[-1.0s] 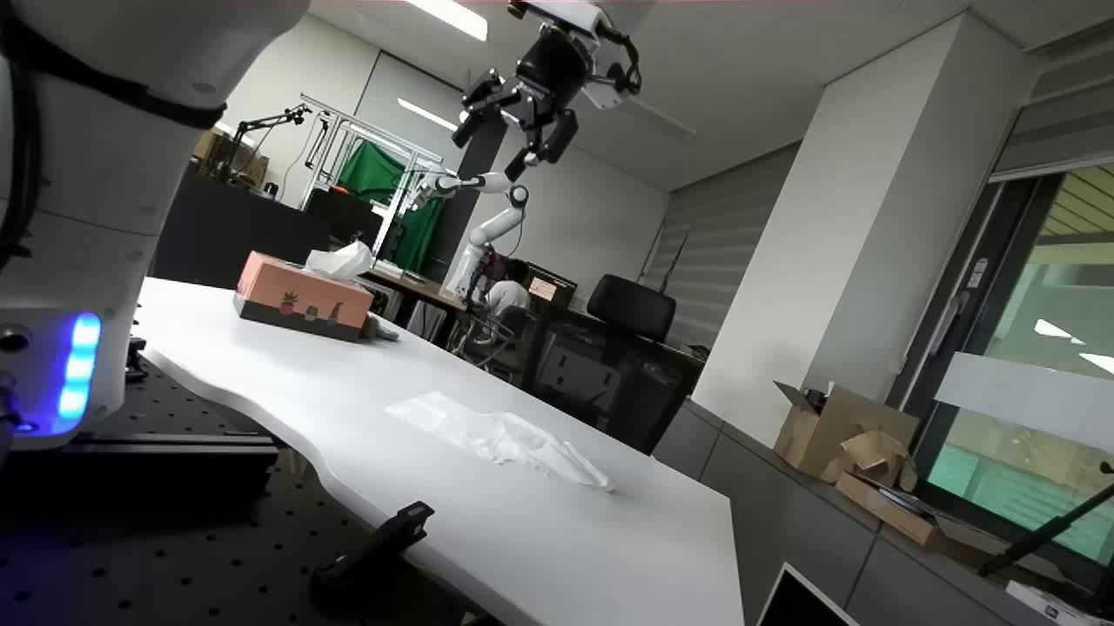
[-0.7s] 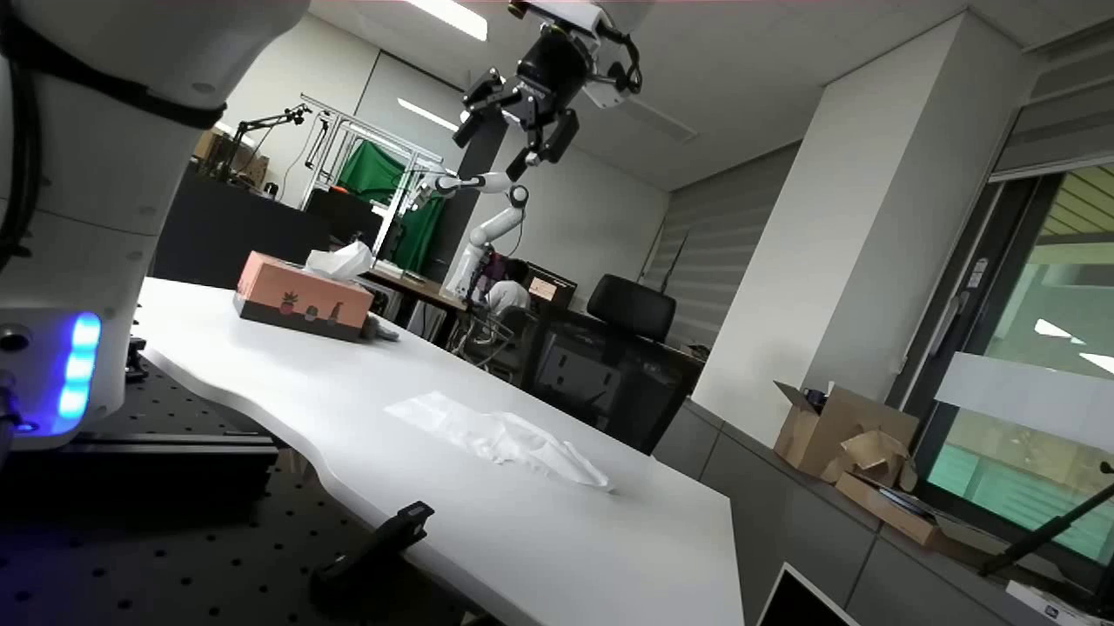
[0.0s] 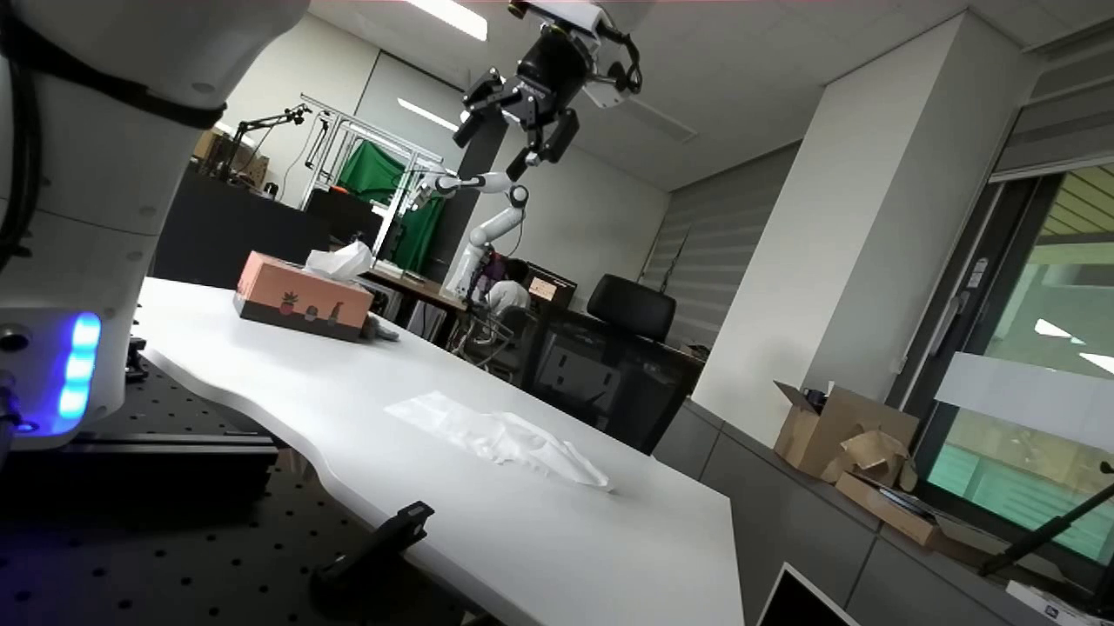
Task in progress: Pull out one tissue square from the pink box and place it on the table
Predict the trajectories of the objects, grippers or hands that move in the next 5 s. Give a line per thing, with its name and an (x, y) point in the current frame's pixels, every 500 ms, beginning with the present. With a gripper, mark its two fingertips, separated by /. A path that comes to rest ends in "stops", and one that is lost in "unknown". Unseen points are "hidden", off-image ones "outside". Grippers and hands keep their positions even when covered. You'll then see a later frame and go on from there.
gripper: (510, 176)/(461, 145) (523, 198)/(475, 171) (508, 232)/(470, 214) (449, 234)/(415, 219) (450, 235)/(416, 220) (450, 235)/(416, 220) (451, 246)/(421, 229) (399, 250)/(372, 227) (369, 258)/(346, 235) (357, 261)/(349, 251) (364, 253)/(364, 253)

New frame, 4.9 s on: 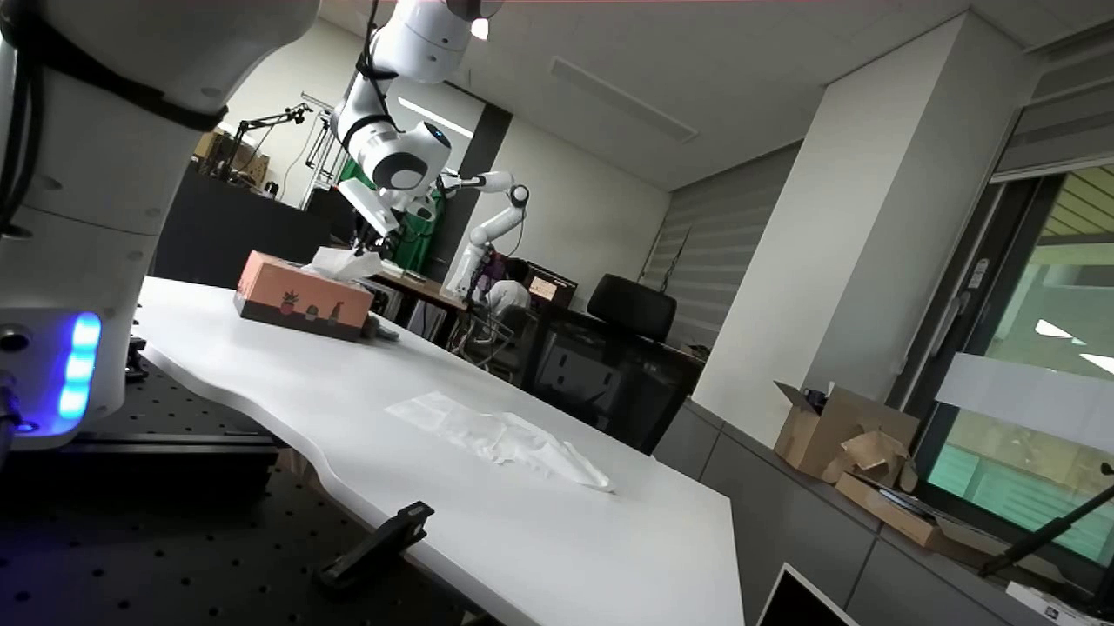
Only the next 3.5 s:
white tissue: (345, 264) (363, 258) (443, 285) (529, 314) (567, 341) (559, 355) (526, 375) (488, 399)
gripper: (360, 254)/(360, 254) (404, 237)/(403, 237) (483, 230)/(483, 230) (560, 273)/(560, 273) (579, 297)/(578, 297) (568, 308)/(568, 308) (535, 332)/(531, 337) (509, 330)/(487, 344)

